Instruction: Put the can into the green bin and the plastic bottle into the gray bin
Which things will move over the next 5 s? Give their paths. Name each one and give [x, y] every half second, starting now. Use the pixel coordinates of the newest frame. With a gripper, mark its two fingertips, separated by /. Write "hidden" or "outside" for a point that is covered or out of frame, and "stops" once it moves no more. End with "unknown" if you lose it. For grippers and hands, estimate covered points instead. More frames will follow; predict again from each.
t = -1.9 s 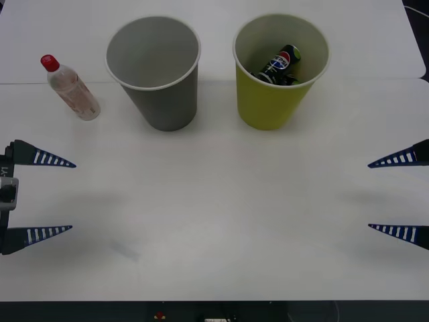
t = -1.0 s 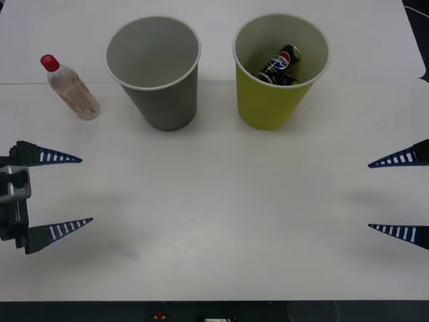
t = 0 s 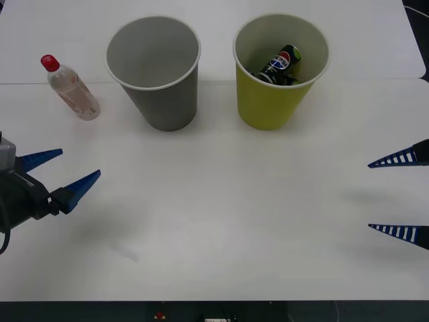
plastic bottle with red cap: [72, 89] [72, 89] [72, 89] [72, 89] [72, 89] [72, 89] [72, 89] [72, 89] [74, 86] [69, 84] [58, 83]
robot's left gripper: [96, 172]/[60, 154] [77, 160]/[37, 156] [70, 147]/[29, 147] [79, 128]/[40, 130] [81, 114]/[41, 116] [87, 103]/[48, 104] [91, 92]/[52, 93] [92, 88]/[60, 89] [82, 88]/[73, 88] [80, 85]/[72, 85] [71, 88]/[63, 88]

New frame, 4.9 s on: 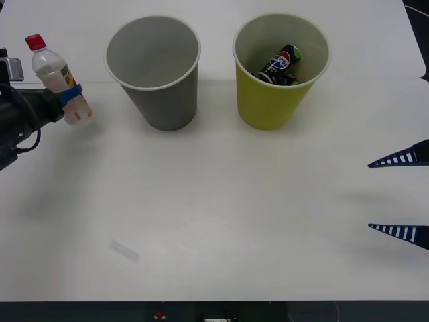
plastic bottle with red cap: [60, 83] [41, 80] [23, 73] [21, 54] [45, 36] [87, 25] [128, 15] [143, 27] [149, 48] [154, 68] [155, 73]
robot's left gripper: [73, 87]/[66, 87] [50, 90]/[42, 90] [41, 81]/[32, 80] [33, 70]/[24, 67] [60, 33]/[51, 27] [104, 17]/[96, 10] [142, 13]/[133, 8] [159, 23]/[141, 12] [163, 27]/[128, 1] [131, 34]/[102, 5] [83, 72]/[67, 33]

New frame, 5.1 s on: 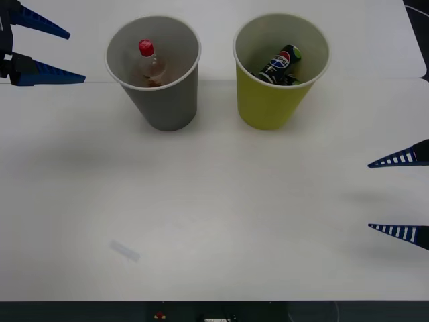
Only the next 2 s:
robot's left gripper: [75, 80]/[62, 40] [43, 139]/[40, 89] [30, 192]/[29, 138] [38, 215]/[32, 162] [36, 226]/[32, 172]

